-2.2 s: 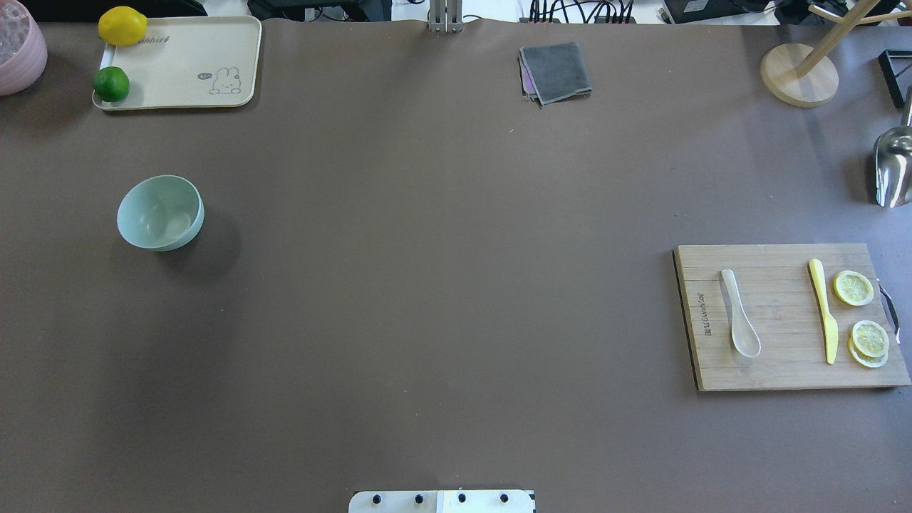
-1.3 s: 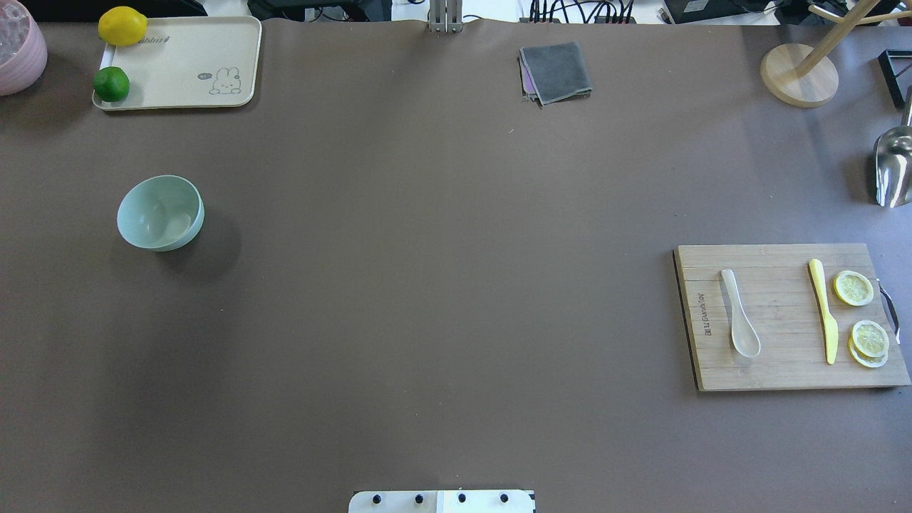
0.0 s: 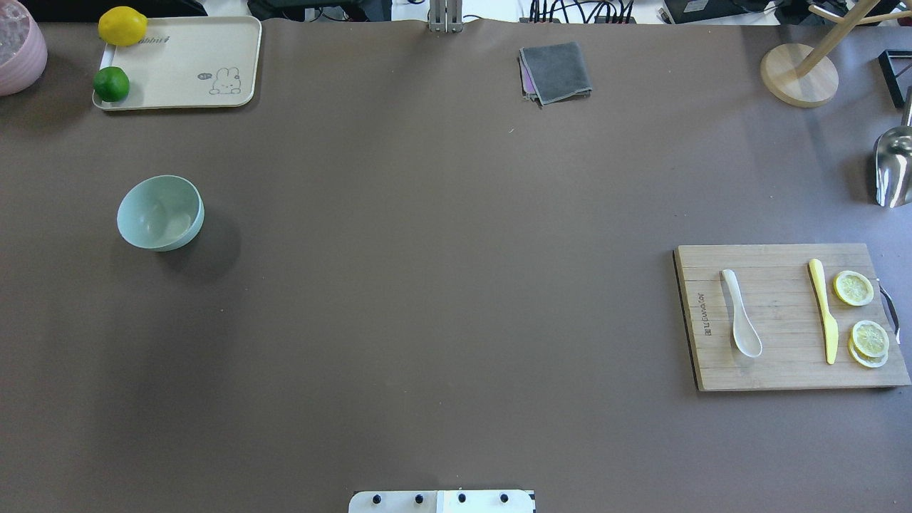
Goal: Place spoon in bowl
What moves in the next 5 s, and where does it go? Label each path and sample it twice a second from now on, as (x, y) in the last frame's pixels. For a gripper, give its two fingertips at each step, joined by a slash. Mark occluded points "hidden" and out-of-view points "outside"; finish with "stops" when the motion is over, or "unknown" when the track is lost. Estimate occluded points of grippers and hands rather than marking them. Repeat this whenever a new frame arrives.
pale green bowl: (161, 212) (161, 212) (161, 212) (161, 212) (161, 212) (161, 212) (161, 212) (161, 212) (161, 212) (166, 221) (190, 182)
robot's left gripper: outside outside outside outside outside outside (55, 133)/(101, 138) (111, 177)/(154, 182) (111, 198)/(151, 202) (137, 216)/(149, 218) (153, 199)/(155, 199)

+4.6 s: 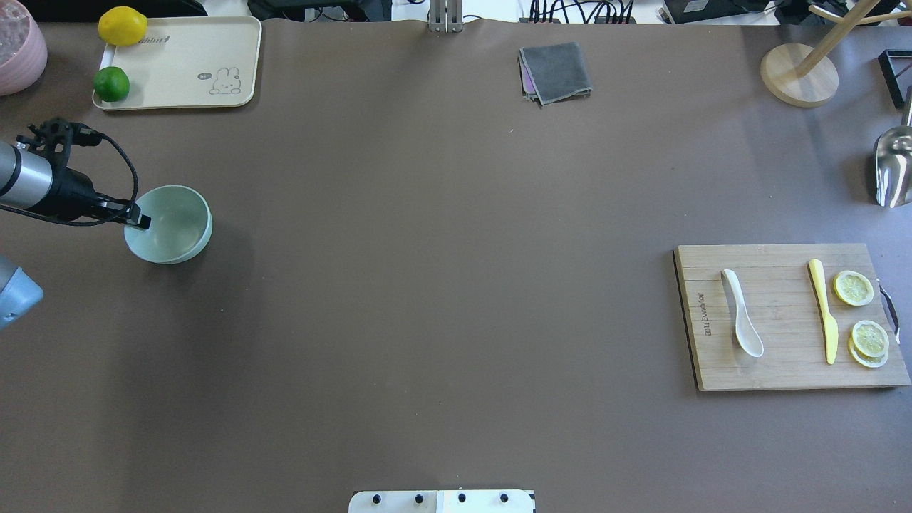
pale green bowl: (168, 224) (196, 169) (315, 142) (402, 180) (451, 224) (445, 235) stops
robot's left gripper: (142, 220)/(149, 221) (166, 185)/(168, 184) (286, 148)/(288, 147) (388, 202)/(390, 201) (415, 235)/(417, 235) (397, 245)/(415, 242) (376, 219)/(426, 208) (315, 153)/(365, 140) (293, 140)/(345, 126) stops
robot's right gripper: outside outside outside outside outside outside (869, 151)/outside (755, 194)/(809, 194) (723, 264)/(776, 259) (720, 287)/(772, 281) (712, 293)/(759, 286)

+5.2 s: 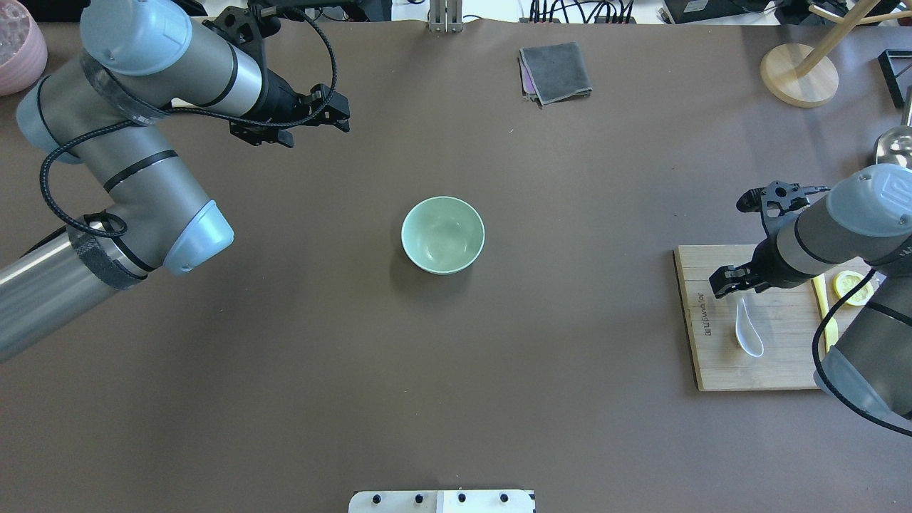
white ceramic spoon: (742, 315) (742, 313) (739, 310) (694, 262) (595, 207) (473, 175) (434, 202) (439, 210) (443, 227) stops
robot's left gripper: (294, 140)/(345, 126) (295, 139)/(346, 125) (295, 139)/(347, 125) (285, 135)/(336, 123) (155, 96)/(207, 100) (33, 77)/(87, 80) outside/(53, 79) (2, 78)/(56, 78) (4, 76)/(58, 76) outside/(44, 81) outside/(4, 98)
robot's right gripper: (714, 292)/(755, 286) (726, 294)/(744, 291) (723, 290)/(732, 289) (694, 249)/(704, 248) (591, 172)/(601, 172) (467, 149)/(477, 150) (427, 175)/(437, 175) (432, 182)/(443, 182) (416, 179)/(467, 177) (500, 133)/(555, 136) (669, 107)/(724, 101)

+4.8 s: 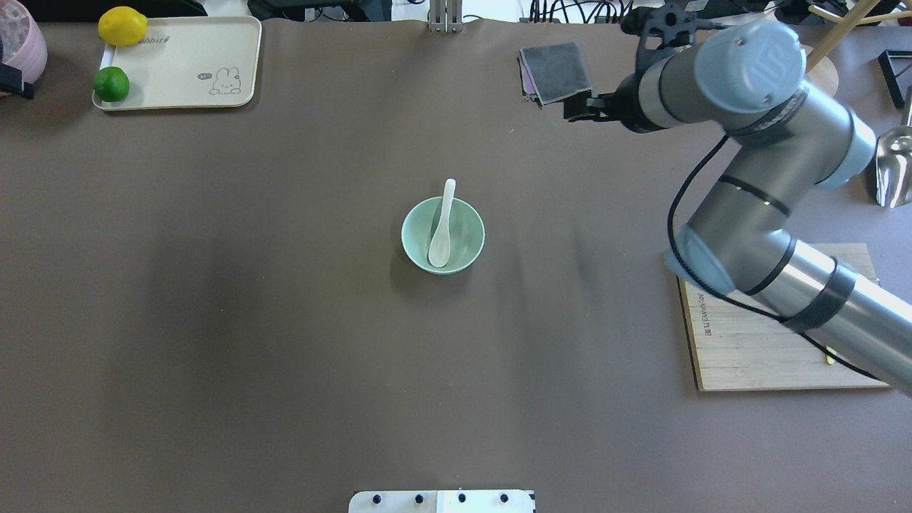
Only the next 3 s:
robot's left gripper: outside/(29, 91) outside outside outside outside outside outside
robot's right gripper: (568, 117)/(622, 119) (793, 115)/(851, 100) outside outside outside stops

